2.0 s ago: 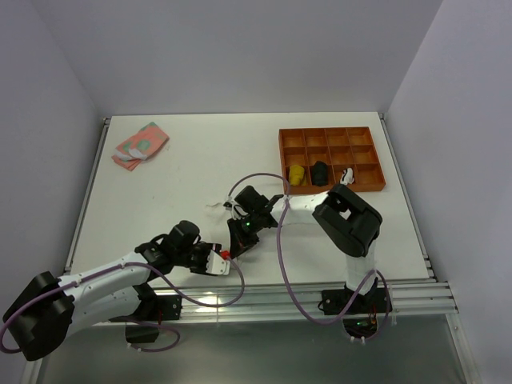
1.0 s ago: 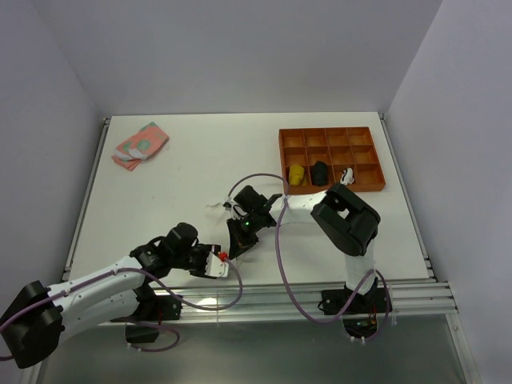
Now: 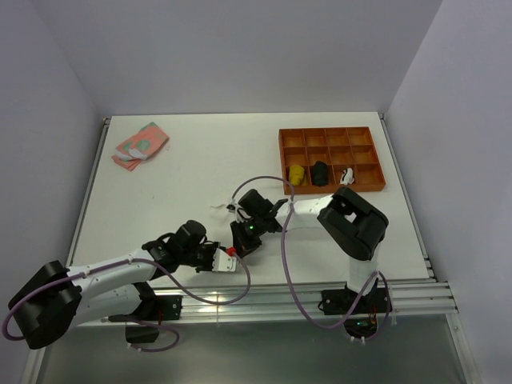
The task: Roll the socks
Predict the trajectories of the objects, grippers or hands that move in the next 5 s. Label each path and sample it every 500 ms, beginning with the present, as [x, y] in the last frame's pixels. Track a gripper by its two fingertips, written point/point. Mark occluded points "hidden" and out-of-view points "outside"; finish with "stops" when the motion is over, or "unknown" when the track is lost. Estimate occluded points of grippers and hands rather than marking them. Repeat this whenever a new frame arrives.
robot's left gripper: [224, 259]/[224, 262] [222, 259]/[222, 259] [221, 259]/[221, 259] [217, 264]/[217, 264] [217, 261]/[217, 261] [218, 260]/[218, 260] [219, 259]/[219, 260] [222, 239]/[222, 240] [210, 224]/[211, 228] [208, 223]/[211, 233] [216, 236]/[217, 249]
robot's right gripper: [234, 260]/[234, 260] [235, 245]/[245, 243] [260, 232]/[270, 231] [245, 245]/[255, 240] [231, 253]/[239, 246] [218, 260]/[226, 252] [222, 261]/[222, 261] [222, 263]/[222, 263] [223, 256]/[223, 256] [226, 251]/[226, 251] [226, 251]/[226, 251]

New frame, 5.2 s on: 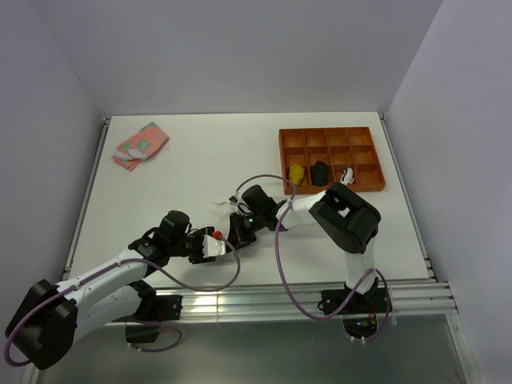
white sock: [226, 230] [226, 230] [226, 230] [226, 230] [227, 233] [223, 242] [219, 242] [218, 242] [217, 241] stops
robot's left gripper: [217, 239]/[217, 253] [218, 246]/[218, 259] [219, 249]/[219, 254] [221, 254]/[221, 254] [221, 258]/[220, 259] [211, 270]/[211, 270] [211, 263]/[211, 263] [212, 262]/[212, 262] [211, 263]/[211, 263] [210, 263]/[210, 263] [213, 252]/[213, 252]
robot's right gripper: [226, 251]/[226, 251] [226, 251]/[226, 251] [227, 251]/[227, 251] [232, 244]/[240, 244] [258, 230]/[267, 229] [245, 244]/[252, 239] [239, 250]/[248, 241] [211, 269]/[218, 258] [214, 274]/[220, 263] [215, 268]/[216, 266] [217, 262]/[217, 262]

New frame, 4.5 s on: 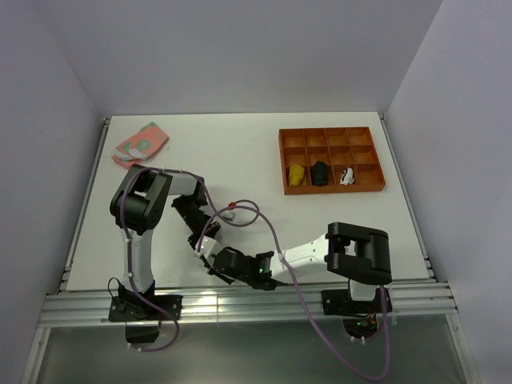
white sock: [216, 241] [215, 238] [214, 234] [214, 234] [211, 238] [207, 242] [207, 242] [208, 242] [209, 242] [208, 243] [204, 243]
robot's left gripper: [210, 263]/[210, 263] [213, 252]/[213, 252] [209, 234]/[209, 235] [206, 231]/[206, 232] [202, 228]/[202, 229] [195, 228]/[196, 228] [195, 227]/[196, 228] [198, 226]/[198, 226] [205, 222]/[205, 222] [213, 220]/[213, 220] [214, 216]/[215, 217]
robot's right gripper: [215, 268]/[216, 266] [217, 262]/[217, 262] [215, 251]/[215, 251] [212, 250]/[212, 250] [215, 262]/[215, 262] [215, 262]/[215, 262] [215, 262]/[215, 262] [217, 264]/[217, 264] [217, 267]/[217, 267] [213, 263]/[213, 263] [203, 261]/[203, 261]

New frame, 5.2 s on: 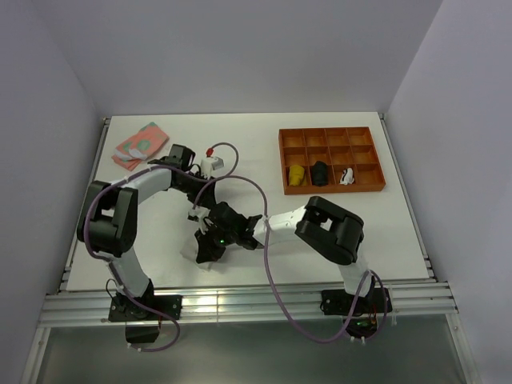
robot's left gripper: [214, 206]/[217, 208] [200, 183]/[205, 186] [186, 190]/[191, 196] [181, 218]/[185, 231] [186, 231]/[188, 247] [198, 243]/[196, 260] [200, 247]/[199, 261] [203, 250]/[203, 256] [203, 253]/[203, 253] [201, 257]/[201, 257] [202, 260]/[202, 260]
robot's right gripper: [200, 261]/[200, 261] [199, 261]/[199, 261] [201, 260]/[201, 260] [204, 257]/[204, 257] [207, 255]/[207, 255] [207, 255]/[207, 255] [208, 255]/[208, 255] [211, 255]/[211, 255] [214, 253]/[217, 251] [217, 227]/[224, 226] [203, 220]/[212, 218]

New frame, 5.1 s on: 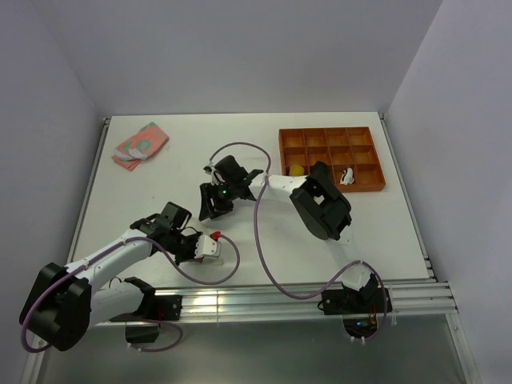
white sock: [207, 240] [208, 241] [210, 241] [225, 235] [227, 234] [226, 234] [225, 234] [222, 236] [222, 236] [220, 237] [217, 238]
robot's left gripper: [202, 260]/[202, 260] [202, 260]/[202, 260] [203, 260]/[203, 260] [218, 250]/[218, 250] [217, 255]/[217, 255] [216, 253]/[216, 253] stops
robot's right gripper: [200, 220]/[210, 218] [189, 228]/[197, 225] [208, 225]/[208, 225] [233, 218]/[233, 218] [235, 216]/[235, 216] [234, 215]/[234, 215] [233, 211]/[239, 211] [251, 216]/[263, 215] [224, 240]/[235, 232] [215, 259]/[224, 246] [205, 264]/[214, 250]

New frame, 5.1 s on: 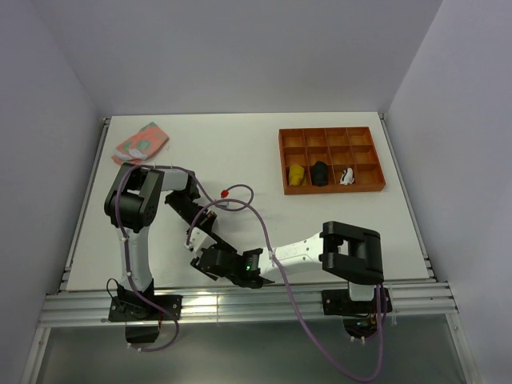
white sock: [216, 238] [216, 238] [216, 238] [214, 237] [214, 237] [214, 237] [214, 237] [214, 237] [211, 237] [204, 234] [199, 231]
robot's left gripper: [212, 253]/[212, 253] [212, 252]/[212, 252] [212, 251]/[212, 251] [211, 236]/[211, 237] [197, 214]/[199, 216] [191, 220]/[194, 222] [196, 221]/[199, 224] [202, 222]/[202, 222] [211, 223]/[211, 223] [214, 225]/[214, 225] [212, 214]/[214, 217]
robot's right gripper: [206, 262]/[216, 248] [211, 262]/[220, 249] [217, 253]/[217, 252] [218, 251]/[219, 250] [218, 251]/[219, 250] [218, 250]/[218, 249] [218, 250]/[218, 249] [220, 253]/[220, 252] [211, 256]/[212, 255] [203, 248]/[204, 247] [197, 247]/[197, 246]

